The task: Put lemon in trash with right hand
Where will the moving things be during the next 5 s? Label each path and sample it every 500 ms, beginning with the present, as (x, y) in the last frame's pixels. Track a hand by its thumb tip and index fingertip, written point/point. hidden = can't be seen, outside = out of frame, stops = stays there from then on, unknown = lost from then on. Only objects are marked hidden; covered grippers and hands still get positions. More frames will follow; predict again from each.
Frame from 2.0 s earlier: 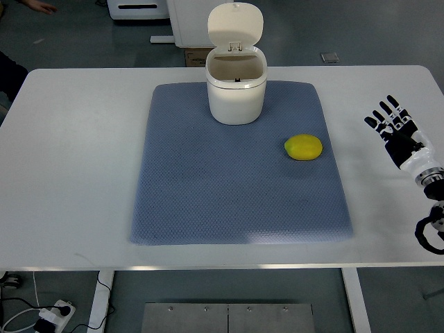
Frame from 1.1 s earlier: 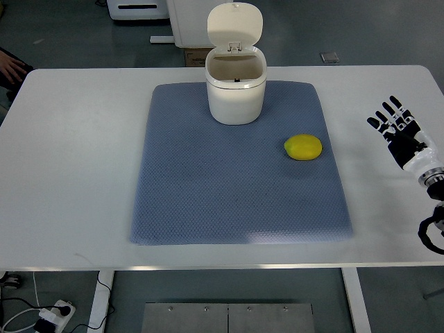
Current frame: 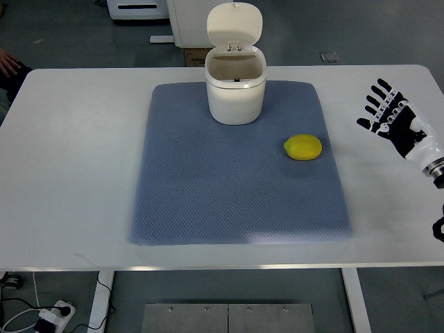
black and white robot hand: (358, 121)/(366, 108) (328, 146)/(336, 93) (322, 162)/(325, 104) (313, 165)/(312, 105) (309, 166)/(306, 109) (307, 168)/(303, 114) (304, 167)/(298, 119) (301, 166)/(295, 124) (299, 164)/(292, 129) (298, 163)/(291, 135) (296, 155)/(291, 129)

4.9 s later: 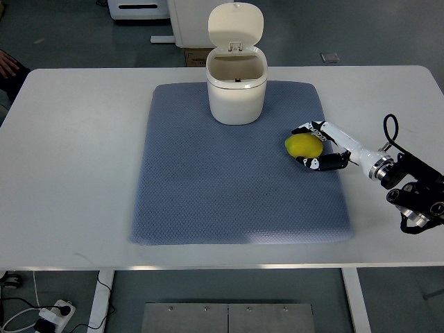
yellow lemon: (304, 146) (303, 124) (299, 81) (278, 53) (258, 50) (244, 52) (251, 50) (254, 49) hidden hidden hidden
black and white robot hand: (296, 158)/(291, 132) (294, 136)/(291, 109) (290, 94)/(288, 64) (269, 67)/(265, 35) (249, 65)/(246, 33) (235, 65)/(232, 36) (240, 62)/(239, 34) (244, 61)/(244, 33) (245, 67)/(248, 25) (243, 75)/(249, 17) (235, 83)/(240, 24)

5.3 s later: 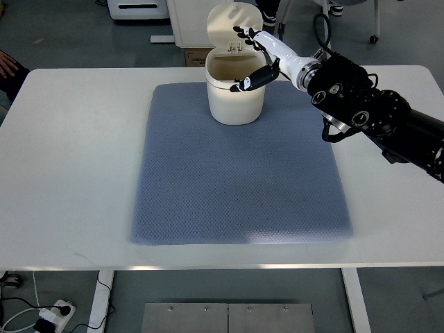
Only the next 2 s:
black and white robot hand: (230, 89)/(234, 28) (244, 92)/(247, 28) (288, 86)/(304, 28) (311, 88)/(340, 48) (316, 89)/(350, 65)

